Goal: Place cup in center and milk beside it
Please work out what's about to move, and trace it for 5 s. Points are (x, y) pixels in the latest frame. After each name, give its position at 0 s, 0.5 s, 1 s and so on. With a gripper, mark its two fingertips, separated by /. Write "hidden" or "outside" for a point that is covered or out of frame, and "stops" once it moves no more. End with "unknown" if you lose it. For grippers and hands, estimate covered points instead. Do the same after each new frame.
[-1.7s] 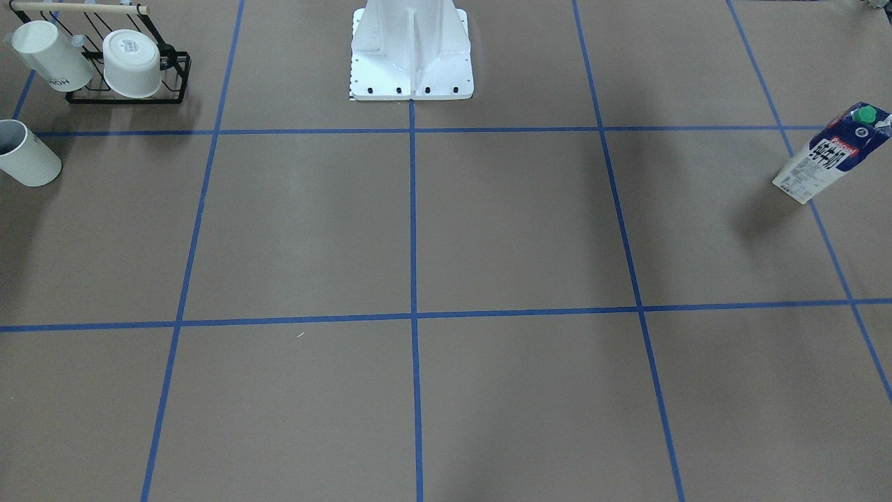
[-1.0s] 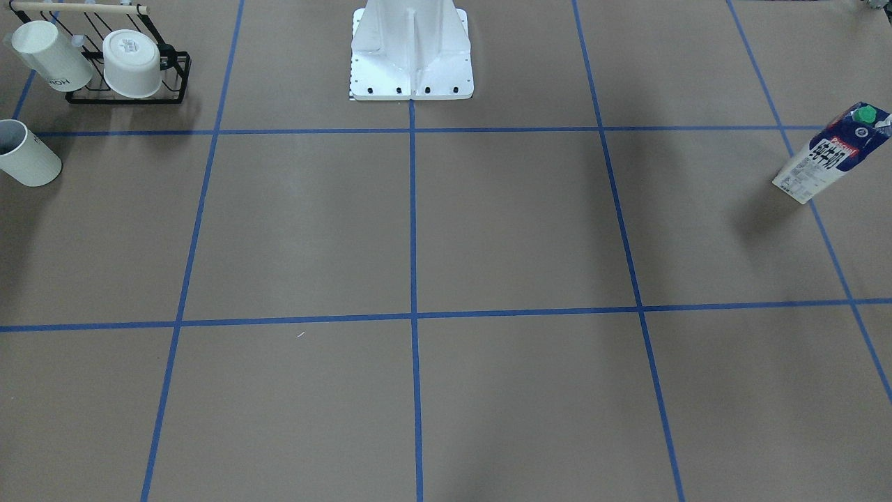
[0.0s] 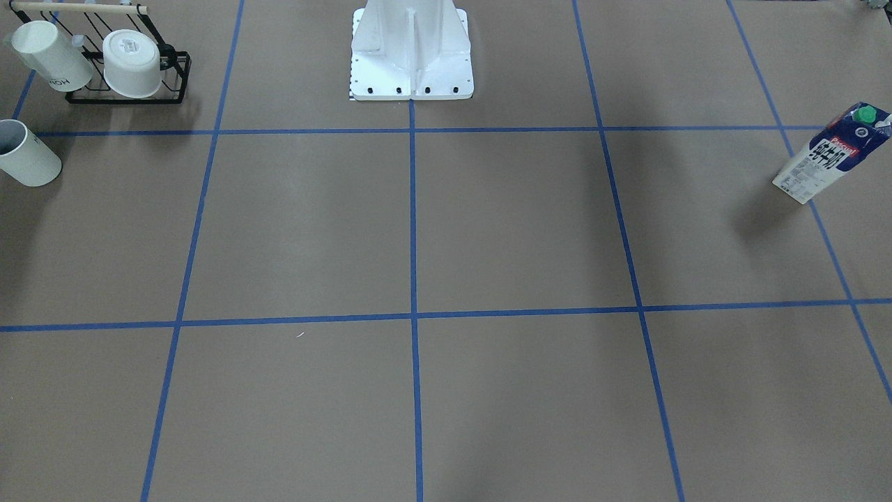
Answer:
white mug: (25, 153) (25, 153) (25, 153) (25, 153) (25, 153) (25, 153) (25, 153) (26, 153) (28, 153) (31, 152) (76, 180)
robot's right gripper: outside outside outside outside outside outside outside (0, 147)/outside (5, 155)/outside (6, 157)/(4, 158) outside

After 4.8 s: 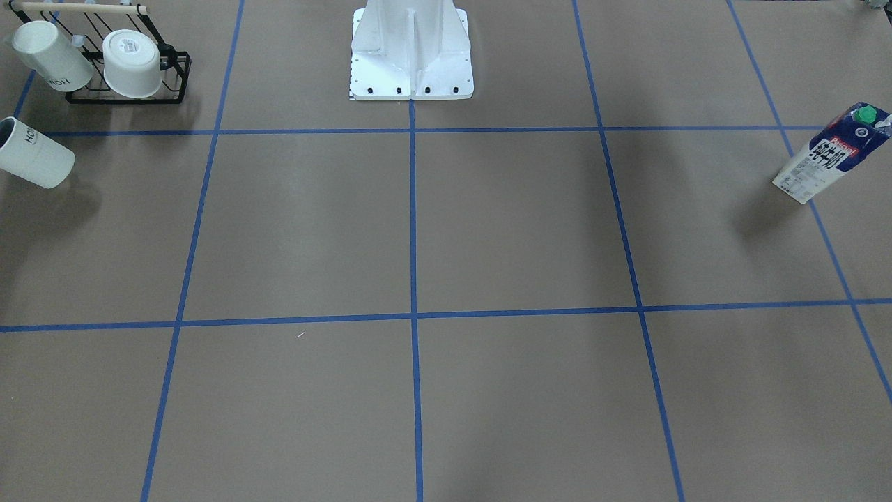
white mug: (32, 152) (131, 214) (229, 276) (301, 296) (361, 296) (398, 297) (396, 299) stops
robot's left gripper: outside outside outside outside outside outside outside outside outside/(890, 131) outside/(891, 127) outside
robot's right gripper: (3, 163)/(1, 164) (4, 227)/(2, 228) (158, 285)/(155, 286) (320, 300)/(317, 301) (372, 295)/(369, 295) (374, 297)/(370, 297) (395, 298)/(354, 301) (390, 308)/(329, 312) (339, 313)/(276, 315) (327, 315)/(263, 316) (321, 317)/(258, 318)

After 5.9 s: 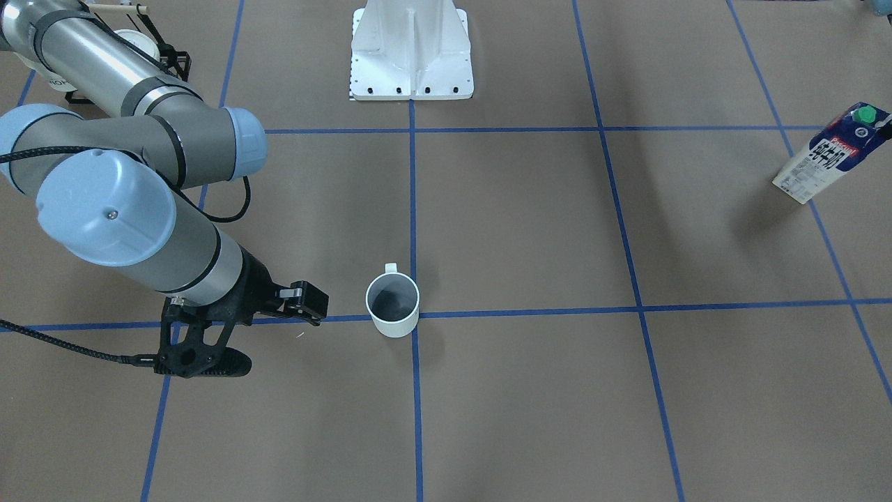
blue and white milk carton: (833, 153) (833, 153) (833, 153) (833, 153) (833, 153) (832, 164) (831, 175) (824, 188) (728, 230) (631, 271) (525, 281)
robot's left gripper: outside/(880, 139) outside/(867, 141) (883, 123)/(856, 142) (876, 124)/(848, 143) (869, 125)/(842, 142) (857, 131)/(841, 141) (857, 134)/(842, 142) (860, 165)/(842, 173) (808, 200)/(785, 207) (662, 242)/(634, 249) (542, 253)/(512, 257)
robot's right gripper: (315, 318)/(253, 319) (314, 318)/(252, 319) (312, 318)/(251, 319) (311, 318)/(249, 319) (311, 318)/(249, 319) (308, 315)/(247, 316) (307, 313)/(246, 314) (297, 304)/(237, 306) (282, 290)/(222, 292) (275, 285)/(215, 287) (270, 282)/(211, 284)

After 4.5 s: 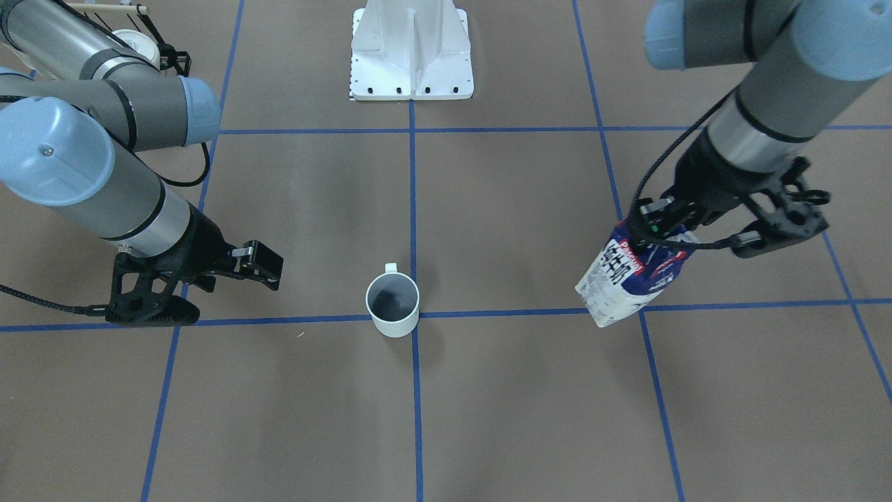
blue and white milk carton: (634, 271) (527, 281) (482, 284) (462, 284) (453, 284) stops
robot's left gripper: (666, 242)/(638, 248) (544, 253)/(514, 257) (489, 257)/(460, 259) (476, 267)/(448, 267) (469, 264)/(441, 264) (472, 258)/(430, 259) (498, 248)/(437, 252) (614, 221)/(555, 221) (744, 228)/(687, 232) (844, 219)/(789, 221) outside/(880, 199)
robot's right gripper: (275, 285)/(216, 287) (270, 282)/(211, 284) (271, 280)/(212, 283) (271, 280)/(213, 282) (271, 279)/(213, 282) (272, 279)/(213, 281) (254, 283)/(195, 285) (201, 295)/(142, 298) (56, 306)/outside outside outside

